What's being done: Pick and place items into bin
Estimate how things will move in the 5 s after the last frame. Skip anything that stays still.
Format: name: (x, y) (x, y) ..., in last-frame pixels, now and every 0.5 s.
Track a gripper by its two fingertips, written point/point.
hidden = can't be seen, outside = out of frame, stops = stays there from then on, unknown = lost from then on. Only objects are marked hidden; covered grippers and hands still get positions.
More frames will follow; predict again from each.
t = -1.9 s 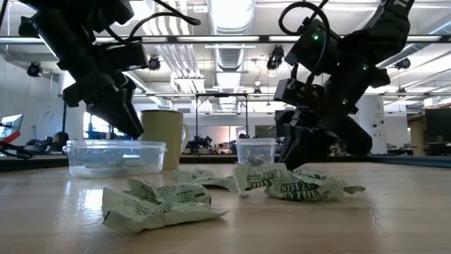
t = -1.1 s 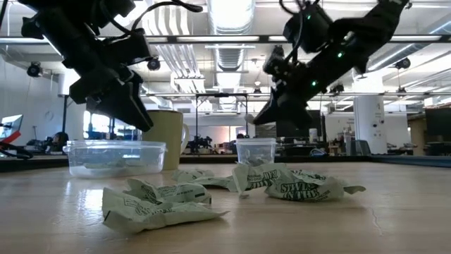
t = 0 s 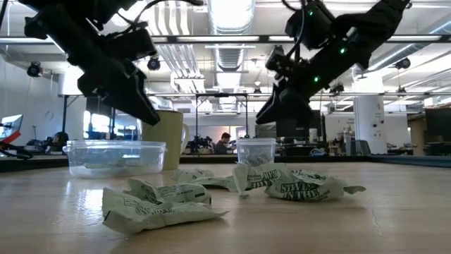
crumpled green sweetener packet: (199, 174) (199, 174) (199, 174) (199, 174) (197, 174) (195, 174) (197, 174) (206, 174) (207, 173) (210, 173) (213, 173)
robot's left gripper: (158, 120)/(156, 122) (189, 116)/(184, 119) (208, 156)/(205, 160) (204, 168)/(201, 170) (207, 168)/(203, 170) (200, 171)/(194, 173) (211, 175)/(205, 180) (221, 154)/(220, 160) (205, 167)/(201, 171) (202, 175)/(198, 179) (200, 175)/(198, 177)
robot's right gripper: (257, 123)/(257, 118) (265, 93)/(264, 91) (273, 93)/(271, 91) (274, 96)/(273, 94) (275, 96)/(274, 95) (276, 98)/(275, 97) (276, 99)/(275, 97) (277, 99)/(276, 98) stops

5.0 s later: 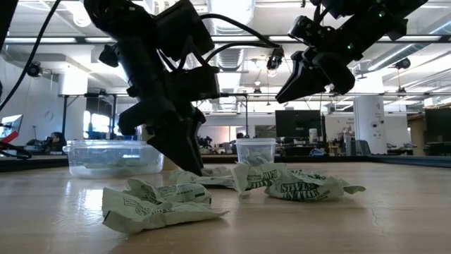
crumpled green sweetener packet: (213, 173) (215, 163) (207, 139) (162, 126) (126, 135) (115, 148) (111, 159) stops
robot's left gripper: (200, 175)/(198, 177) (208, 166)/(208, 166) (198, 141)/(198, 141) (149, 124)/(149, 124) (109, 136)/(109, 136) (111, 138)/(110, 139) (115, 137)/(112, 138) (116, 136)/(113, 138) (119, 133)/(115, 135) stops
robot's right gripper: (279, 102)/(278, 100) (280, 104)/(279, 102) (284, 110)/(283, 108) (285, 112)/(284, 110) (285, 104)/(282, 104) (276, 122)/(269, 123) (259, 147)/(251, 146) (253, 166)/(242, 159) (250, 171)/(241, 163) (247, 169)/(244, 166) (246, 167)/(246, 167)

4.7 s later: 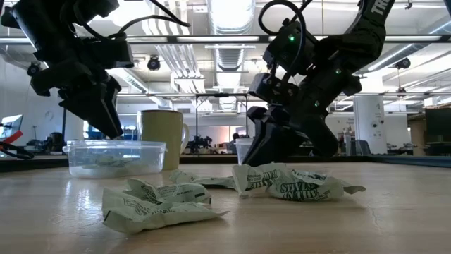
crumpled green sweetener packet: (252, 171) (243, 157) (240, 141) (244, 137) (246, 165) stops
robot's left gripper: (120, 133)/(115, 135) (120, 133)/(116, 134) (123, 131)/(119, 133) (125, 130)/(121, 132) (125, 130)/(121, 132) (125, 130)/(122, 131) (127, 129)/(124, 130) stops
robot's right gripper: (246, 168)/(245, 167) (241, 163)/(241, 163) (234, 135)/(234, 135) (244, 128)/(244, 128) (247, 131)/(247, 131) (247, 142)/(247, 142) (250, 151)/(250, 151) (252, 151)/(252, 151) (250, 156)/(249, 154) (252, 158)/(250, 155) (252, 160)/(250, 156)

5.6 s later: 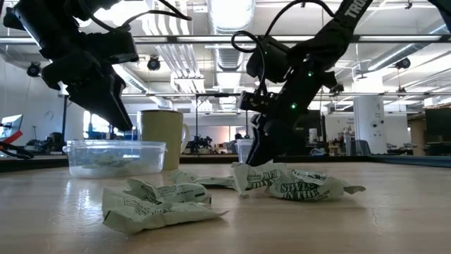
crumpled green sweetener packet: (248, 165) hidden hidden hidden hidden hidden hidden (258, 143) (256, 135) (256, 131) (257, 148)
robot's right gripper: (251, 173)/(250, 169) (270, 179)/(266, 177) (272, 165)/(268, 162) (274, 170)/(269, 164) (270, 165)/(265, 158) (270, 173)/(263, 168) (267, 174)/(263, 171) (261, 161)/(261, 161) (250, 123)/(250, 123) (253, 128)/(253, 128) (254, 132)/(255, 128)

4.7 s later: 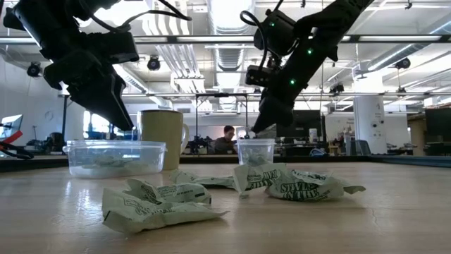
crumpled green sweetener packet: (257, 134) (256, 150) stops
crumpled green sweetener packet: (185, 178) (185, 178) (185, 178) (185, 178) (186, 175) (188, 166) (189, 158) (177, 128) (137, 129) (122, 137) (120, 155)
robot's left gripper: (131, 127)/(128, 128) (132, 125)/(129, 126) (157, 99)/(149, 96) (178, 137)/(163, 138) (194, 178)/(177, 184) (192, 182)/(177, 188) (188, 175)/(187, 175) (186, 131)/(186, 131) (138, 127)/(138, 127) (127, 138)/(127, 138) (131, 132)/(129, 136)
robot's right gripper: (255, 131)/(255, 130) (252, 130)/(253, 125) (271, 108)/(269, 105) (293, 85)/(289, 84) (299, 88)/(296, 87) stops

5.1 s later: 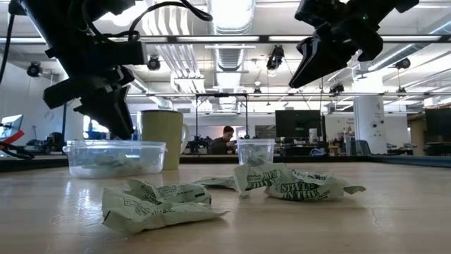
crumpled green sweetener packet: hidden hidden hidden hidden hidden hidden hidden (271, 169) (253, 152) (251, 113) (256, 130)
robot's left gripper: (131, 132)/(128, 135) (135, 116)/(131, 118) (134, 115)/(130, 117) (135, 115)/(131, 117) (136, 115)/(132, 117) (136, 115)/(132, 117) (136, 115)/(132, 117) (136, 115)/(132, 117) (136, 115)/(132, 117) (143, 111)/(140, 113) (143, 112)/(139, 113)
robot's right gripper: (295, 87)/(293, 86) (294, 119)/(289, 119) (272, 153)/(268, 152) (280, 163)/(271, 162) (282, 164)/(273, 164) (282, 165)/(273, 164) (275, 180)/(268, 178) (271, 176)/(271, 175) (257, 149)/(257, 149) (258, 108)/(258, 108) (261, 136)/(261, 136)

